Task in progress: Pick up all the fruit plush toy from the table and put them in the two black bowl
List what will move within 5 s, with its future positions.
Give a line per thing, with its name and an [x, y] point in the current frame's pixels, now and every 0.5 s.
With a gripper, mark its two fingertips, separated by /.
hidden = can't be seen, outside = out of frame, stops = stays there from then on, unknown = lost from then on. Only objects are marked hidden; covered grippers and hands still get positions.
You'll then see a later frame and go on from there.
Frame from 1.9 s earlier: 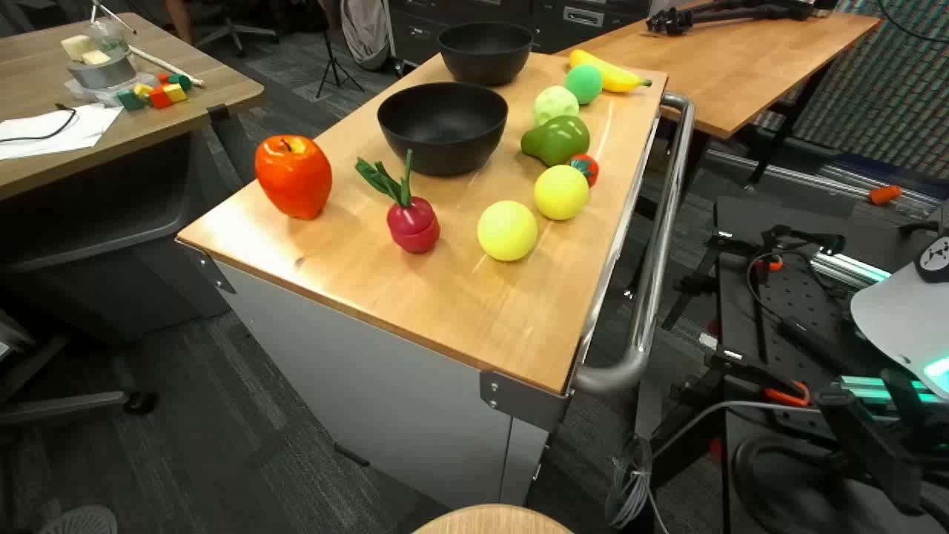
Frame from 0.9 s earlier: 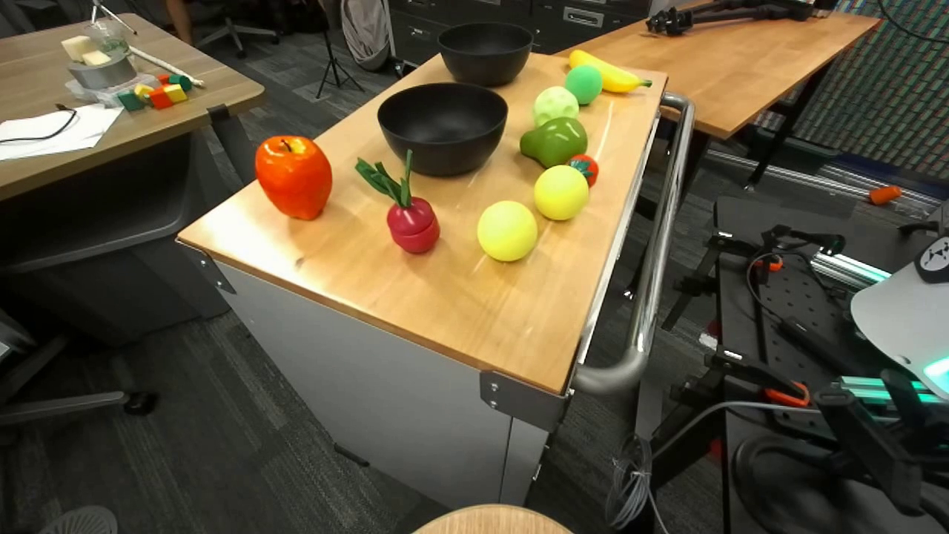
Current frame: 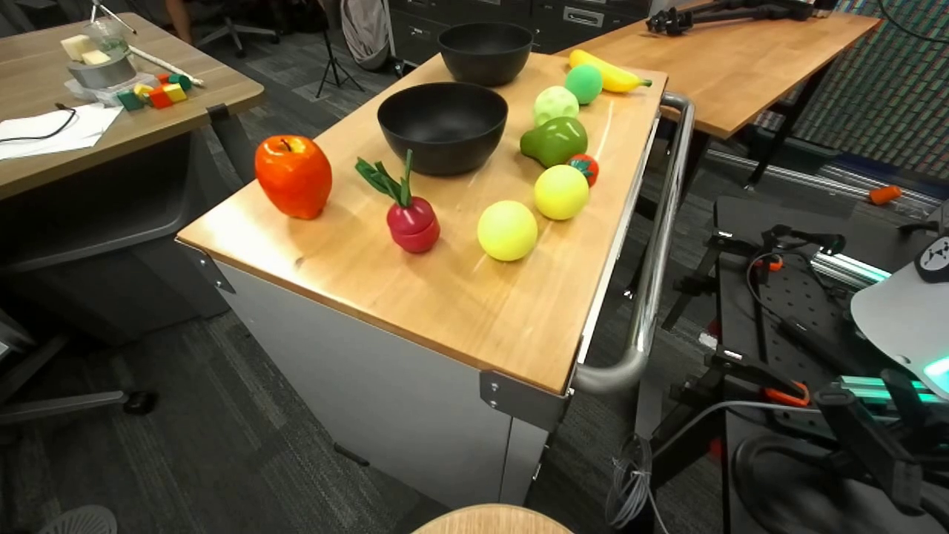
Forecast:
green pear toy: [558, 141] [558, 141] [558, 141] [558, 141] [558, 141] [558, 140] [558, 128] [535, 46] [457, 11] [451, 81] [445, 132]
gripper: outside outside [529, 17]/[494, 25] [576, 76]/[533, 93] [578, 104]/[537, 124] [584, 128]/[545, 148] [571, 140]/[541, 152] [561, 22]/[537, 45] outside/[428, 16] [431, 104]/[414, 122] [458, 39]/[437, 62]

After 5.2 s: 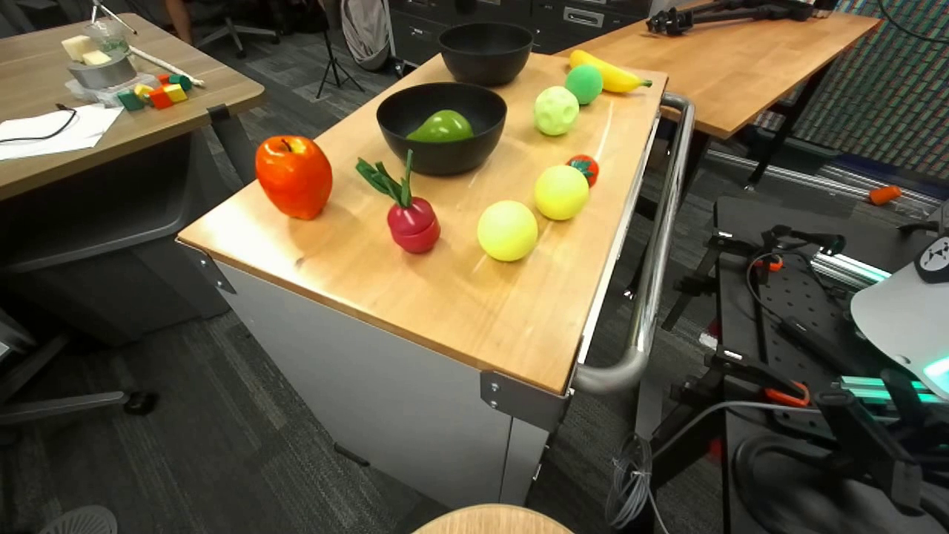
yellow ball fruit: [560, 193] [560, 193] [560, 193] [560, 193] [562, 191] [555, 169] [518, 67] [471, 53] [460, 104] [457, 117] [451, 122]
gripper: outside/[471, 15] [530, 31]/[503, 42] [545, 59]/[520, 76] [577, 115]/[563, 150] [563, 156]/[553, 197] [554, 174]/[550, 197] [511, 29]/[509, 52] [462, 32]/[455, 49] [444, 77]/[435, 99] [475, 4]/[469, 35] [549, 130]/[561, 164]

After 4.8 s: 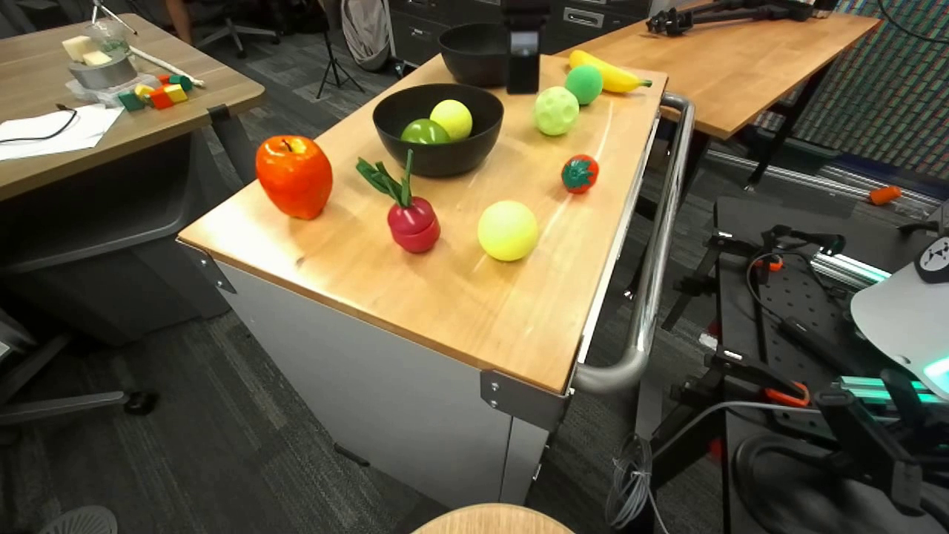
yellow ball fruit: [507, 231] [507, 231] [507, 231] [507, 230] [505, 182] [523, 1] hidden hidden [482, 34] [473, 57] [469, 60]
gripper: [518, 64]/[522, 91] [555, 147]/[569, 183] [529, 175]/[531, 213] [522, 208]/[522, 241] [514, 179]/[513, 197] outside outside outside/[503, 1] outside/[474, 4] outside outside

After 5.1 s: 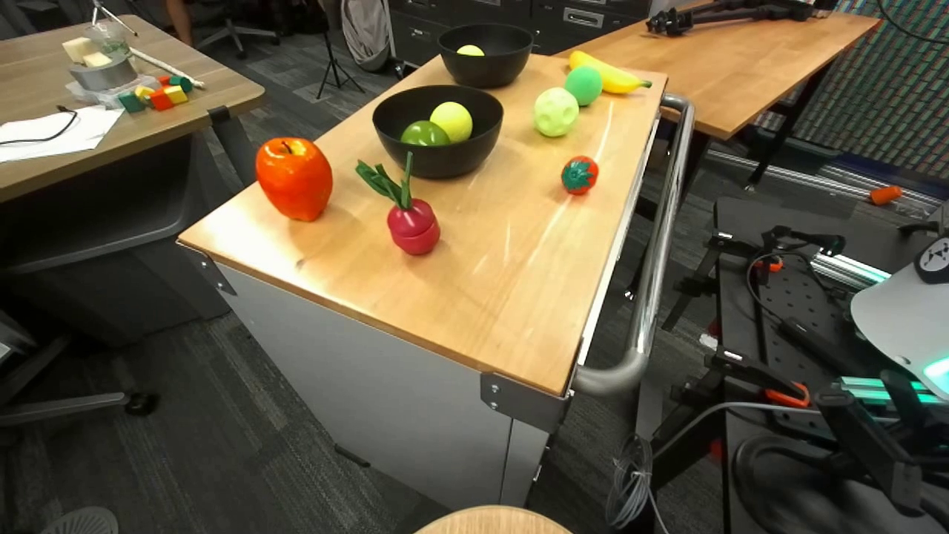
yellow banana toy: [607, 74] [607, 74] [607, 74] [607, 74] [607, 74] [604, 73] hidden [520, 1] [503, 15] [478, 31] [464, 31]
gripper: outside outside outside [623, 20]/[577, 21] [625, 59]/[584, 62] [595, 75]/[576, 76] [578, 31]/[560, 32] outside outside [497, 14]/[470, 14] outside

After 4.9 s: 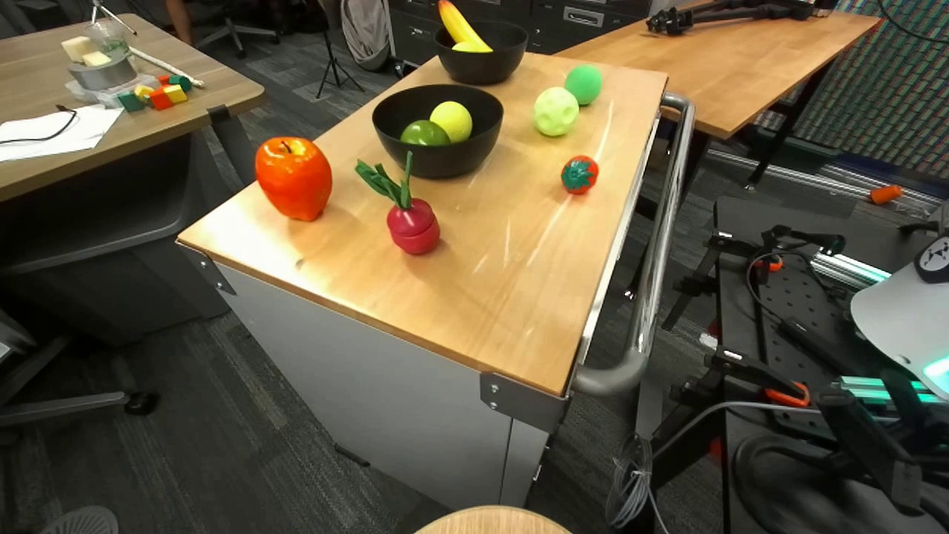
green ball fruit: [583, 85] [583, 85] [583, 85] [580, 84] [573, 81] [566, 80] [561, 74] [537, 28] [497, 5] [497, 32] [488, 52]
gripper: outside [648, 16]/outside [659, 59]/[608, 45] [642, 73]/[594, 70] [615, 72]/[568, 69] [600, 78]/[554, 74] [579, 83]/[552, 79] [550, 12]/[525, 6] outside [516, 21]/[485, 17] outside

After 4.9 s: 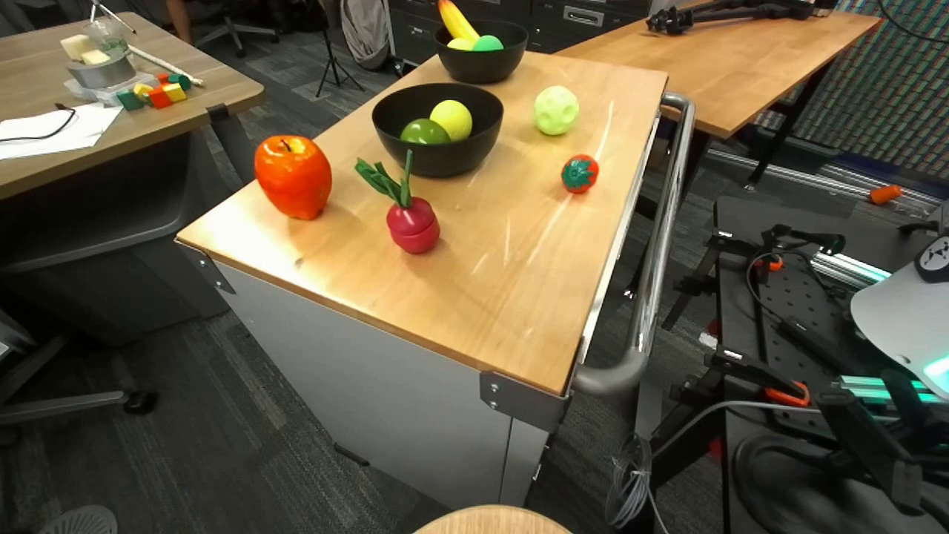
pale green bumpy fruit: [556, 111] [556, 111] [556, 111] [556, 111] [556, 111] [544, 50] [535, 4] hidden [507, 31] stops
gripper: outside outside [614, 10]/outside [597, 60]/[549, 60] [584, 104]/[543, 111] [562, 96]/[541, 97] outside outside [522, 9]/[495, 14] outside outside

